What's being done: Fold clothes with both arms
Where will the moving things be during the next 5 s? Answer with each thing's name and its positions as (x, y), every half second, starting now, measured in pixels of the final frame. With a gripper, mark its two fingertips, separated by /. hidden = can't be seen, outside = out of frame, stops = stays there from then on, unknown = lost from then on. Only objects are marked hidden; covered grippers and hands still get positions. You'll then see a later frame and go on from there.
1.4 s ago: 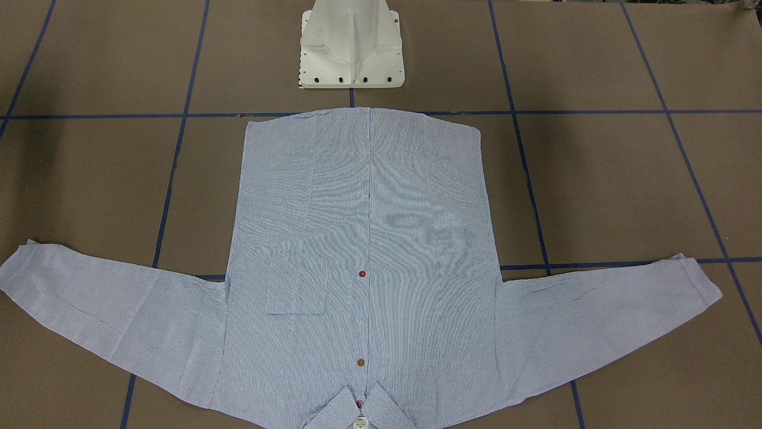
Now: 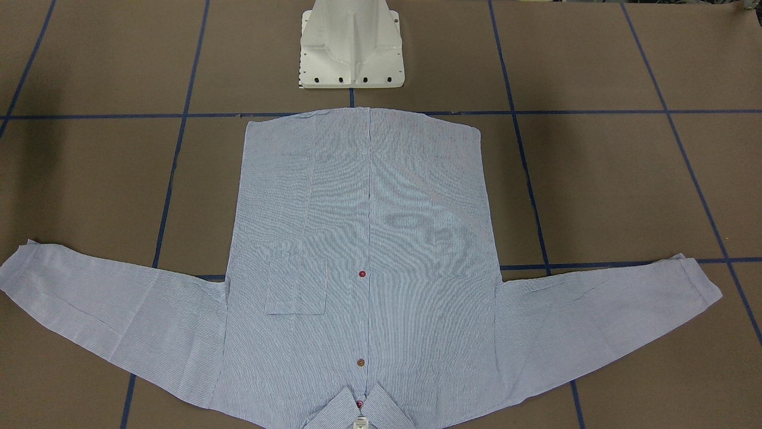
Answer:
light blue striped shirt: (362, 285) (362, 285) (362, 285) (362, 285) (362, 285) (362, 285) (362, 285) (363, 285) (372, 285) (380, 284) (389, 282)
robot's right gripper: outside outside (6, 237)/outside (34, 247)/(1, 237) (45, 247)/(14, 237) (42, 247)/(25, 242) (39, 248)/(27, 245) (36, 249)/(36, 249) (84, 265)/(84, 265) (248, 268)/(248, 268) (383, 284)/(383, 284)

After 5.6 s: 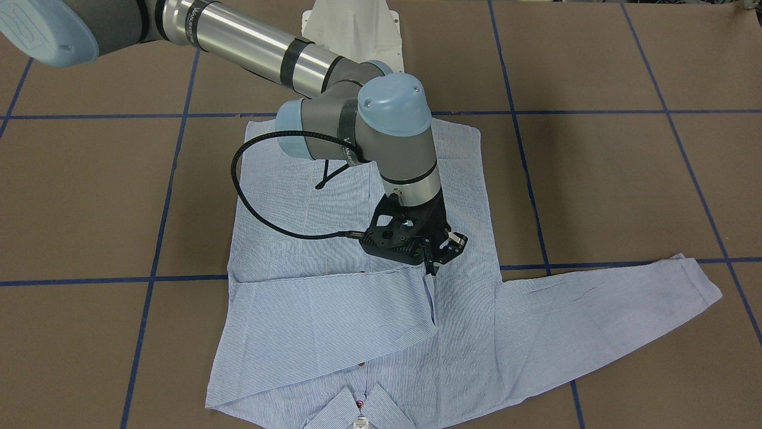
robot's left gripper: outside outside outside/(754, 182) (743, 233)/(708, 232) (735, 261)/(703, 261) (715, 266)/(690, 265) (706, 265)/(686, 265) (703, 267)/(686, 267) (691, 268)/(689, 268) (674, 280)/(674, 280) (570, 274)/(570, 274)
robot's right gripper: (434, 272)/(434, 272) (443, 270)/(435, 268) (477, 263)/(431, 250) (425, 259)/(382, 245) (374, 251)/(334, 238) (363, 255)/(325, 241) (362, 254)/(323, 241) (360, 254)/(322, 240) (359, 254)/(321, 241) (325, 244)/(289, 231) (241, 244)/(205, 232)

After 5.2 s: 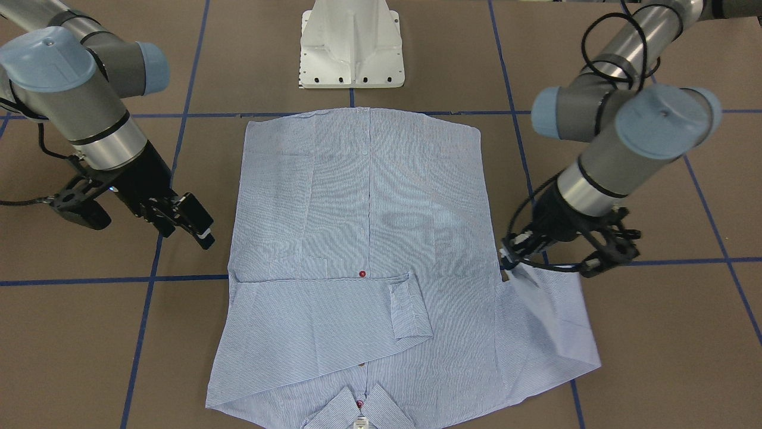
light blue striped shirt: (381, 280) (373, 278) (366, 277) stops
robot's left gripper: (508, 266)/(508, 266) (381, 262)/(381, 262) (334, 267)/(334, 267) (312, 262)/(312, 262) (292, 254)/(291, 255) (292, 251)/(279, 257) (321, 230)/(298, 236) (391, 202)/(368, 202) (434, 198)/(413, 197) (447, 201)/(426, 200) (451, 202)/(425, 201)
robot's right gripper: (210, 246)/(173, 235) (161, 242)/(123, 232) (149, 242)/(111, 232) (135, 239)/(97, 229) (125, 230)/(87, 220) (122, 226)/(84, 216) (156, 210)/(121, 198) (223, 161)/(195, 149) (252, 126)/(227, 113) (261, 123)/(237, 110) (266, 125)/(243, 112)

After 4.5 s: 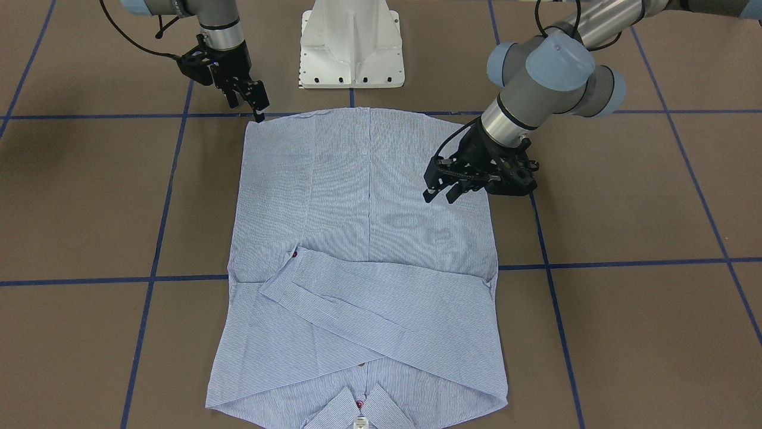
robot's right gripper: (260, 123)/(236, 109) (266, 125)/(243, 112) (264, 129)/(242, 117) (261, 130)/(251, 124) (256, 128)/(255, 127) (258, 129)/(248, 123) (268, 131)/(249, 119) (263, 137)/(246, 125) (256, 134)/(252, 132) (251, 131)/(251, 131) (254, 131)/(248, 127)

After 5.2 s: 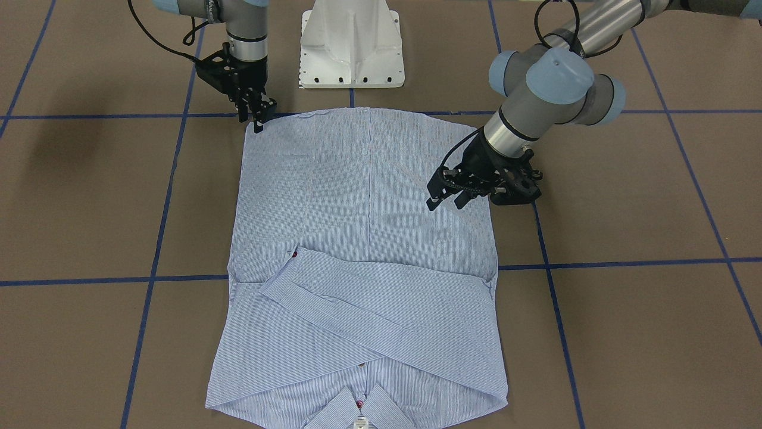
robot's left gripper: (455, 207)/(429, 208) (455, 207)/(429, 208) (455, 207)/(430, 208) (455, 205)/(429, 206) (487, 174)/(456, 175) (487, 142)/(459, 146) (484, 133)/(461, 138) (485, 134)/(467, 138) (483, 134)/(467, 137) stops

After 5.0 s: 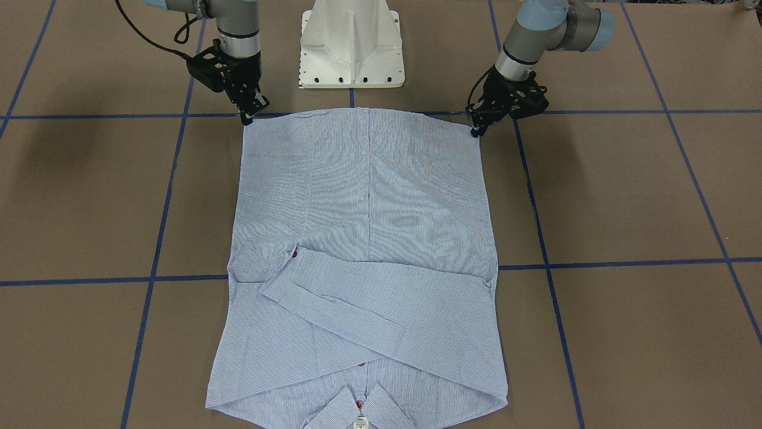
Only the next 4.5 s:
light blue striped shirt: (362, 276) (362, 276) (363, 270) (366, 260) (368, 248) (370, 236) (370, 242) (372, 260) (375, 281) (377, 302)
robot's left gripper: (478, 135)/(471, 137) (474, 132)/(473, 132) (474, 127)/(474, 127) (477, 105)/(477, 105) (464, 71)/(464, 71) (469, 68)/(469, 68) (502, 104)/(502, 104) (536, 160)/(536, 160) (553, 213)/(553, 214) (551, 266)/(551, 266)
robot's right gripper: (247, 125)/(247, 125) (248, 125)/(247, 125) (248, 125)/(248, 125) (244, 118)/(244, 118) (236, 91)/(236, 91) (240, 98)/(240, 98) (223, 115)/(223, 115) (199, 142)/(199, 142) (195, 208)/(195, 208) (209, 277)/(209, 277)

